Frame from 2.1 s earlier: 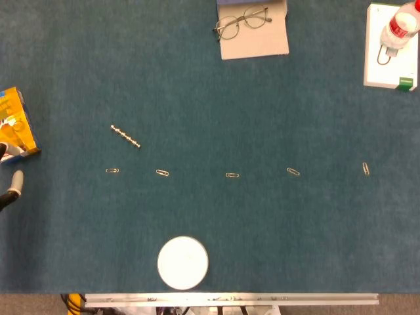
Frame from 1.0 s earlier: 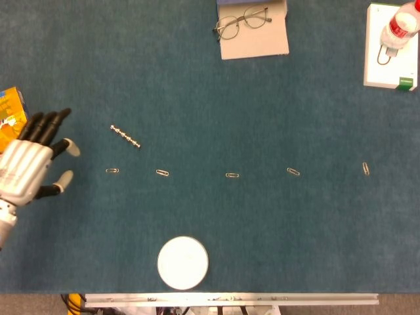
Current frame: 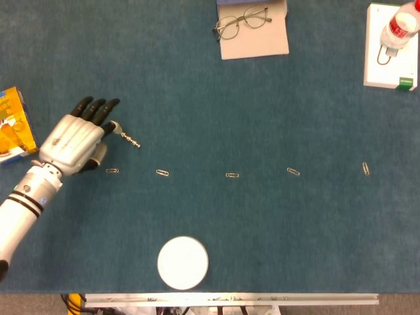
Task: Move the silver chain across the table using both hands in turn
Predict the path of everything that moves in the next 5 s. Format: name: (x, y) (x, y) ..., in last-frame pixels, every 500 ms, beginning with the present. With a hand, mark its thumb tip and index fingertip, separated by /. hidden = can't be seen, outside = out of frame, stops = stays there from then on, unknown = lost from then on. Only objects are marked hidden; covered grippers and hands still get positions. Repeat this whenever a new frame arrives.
left robot hand: (104, 145)/(120, 132) (126, 158)/(138, 140) (129, 152)/(140, 136) (129, 146)/(138, 133) (126, 148)/(135, 136) (129, 148)/(136, 136) (131, 148)/(137, 137) stops

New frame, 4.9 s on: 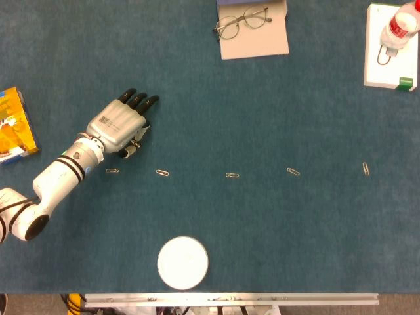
silver bead chain: (125, 136) (125, 135) (122, 136) (118, 138) (115, 142) (109, 154) (109, 169) (108, 176) (119, 171) (156, 146) (186, 129)
left robot hand: (135, 148)/(137, 138) (133, 146)/(136, 138) (129, 147)/(131, 140) (124, 150)/(127, 143) (119, 155)/(121, 147) (111, 167)/(115, 159) (112, 183)/(115, 175) (111, 190)/(113, 182) (120, 183)/(123, 175) (156, 158)/(159, 150) (186, 141)/(189, 133)

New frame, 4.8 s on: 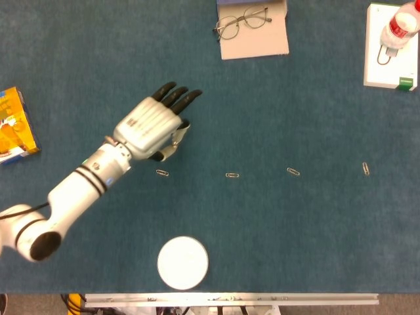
silver bead chain: (173, 136) (206, 118) (229, 112) (250, 108) (253, 106) stops
left robot hand: (173, 148)/(176, 140) (206, 131)/(209, 123) (230, 126)/(234, 118) (252, 124)/(257, 115) (239, 130)/(263, 92) (186, 143)/(217, 80) (95, 167)/(111, 102) (33, 193)/(37, 133) (7, 203)/(3, 151) (3, 208)/(0, 158) (2, 213)/(0, 162)
right robot hand: outside outside outside outside outside outside outside outside (364, 71)/(337, 63) (324, 82)/(297, 80) (299, 90)/(275, 90)

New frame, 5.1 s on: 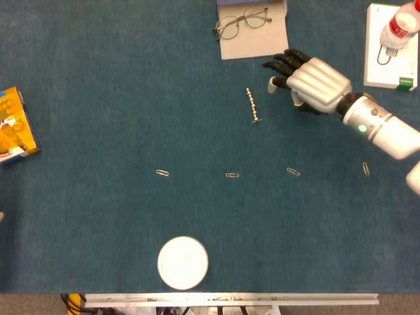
silver bead chain: (252, 104) (252, 104) (252, 104) (252, 104) (252, 104) (256, 104) (262, 103) (264, 103) (264, 103) (266, 102) (268, 103)
left robot hand: (2, 214)/(0, 163) (3, 213)/(0, 163) (4, 214)/(0, 163) (3, 216)/(0, 165) (1, 219)/(0, 169) (4, 220)/(1, 171) (10, 219)/(8, 172) (10, 220)/(8, 172) (5, 222)/(2, 175) (7, 223)/(4, 175) (10, 222)/(8, 175)
right robot hand: (294, 91)/(271, 91) (282, 89)/(261, 90) (274, 89)/(254, 90) (262, 89)/(243, 91) (255, 93)/(237, 94) (267, 92)/(248, 93) (289, 89)/(269, 90) (285, 89)/(264, 89) (277, 90)/(258, 91) (286, 93)/(268, 94) (301, 95)/(280, 94)

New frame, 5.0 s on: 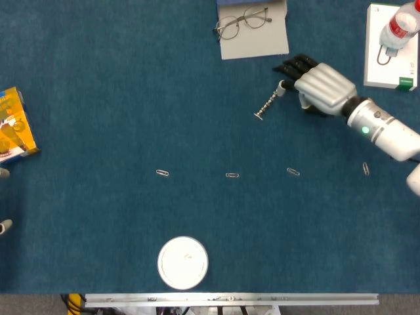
silver bead chain: (268, 103) (268, 103) (268, 103) (268, 103) (268, 103) (268, 103) (268, 103) (269, 104) (270, 105) (272, 104) (278, 103)
metal paper clip: (258, 116) (258, 116) (258, 116) (258, 116) (258, 116) (258, 116) (258, 116) (258, 116) (259, 117) (260, 117) (266, 116)
left robot hand: (10, 222)/(8, 175) (8, 224)/(5, 176) (3, 224)/(0, 176) stops
right robot hand: (301, 95)/(280, 94) (292, 100)/(277, 85) (278, 102)/(266, 90) (282, 100)/(270, 89) (280, 100)/(271, 90) (278, 100)/(271, 91) (276, 99)/(270, 93) (278, 98)/(272, 93) (278, 100)/(274, 94) (279, 99)/(275, 94) (285, 97)/(281, 92)

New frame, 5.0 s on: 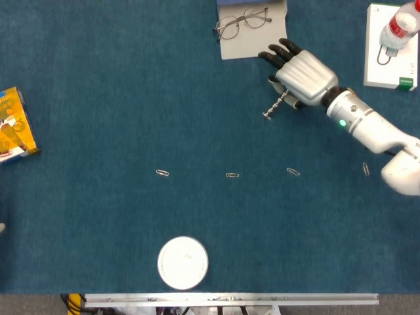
silver bead chain: (278, 103) (287, 107) (290, 134) (303, 157) (308, 165) (312, 162) (322, 159) (365, 158) (381, 161) (381, 158) (386, 153)
metal paper clip: (266, 116) (277, 117) (280, 144) (293, 167) (298, 175) (302, 171) (312, 167) (353, 165) (368, 167) (368, 164) (372, 162)
metal paper clip: (293, 171) (293, 171) (293, 171) (293, 171) (293, 171) (296, 170) (305, 165) (345, 161) (362, 163) (362, 161) (368, 160)
left robot hand: (3, 226)/(0, 178) (7, 226)/(3, 179) (3, 233)/(0, 184) (4, 238)/(0, 190) (5, 244)/(0, 195) (4, 244)/(0, 195) (6, 242)/(0, 194) (14, 241)/(11, 193) stops
right robot hand: (285, 97)/(281, 92) (293, 105)/(288, 99) (296, 133)/(291, 127) (310, 156)/(305, 151) (313, 164)/(309, 159) (317, 161)/(313, 156) (328, 159)/(324, 153) (371, 159)/(368, 152) (388, 162)/(386, 155) (388, 160)/(387, 153) (393, 157)/(387, 137)

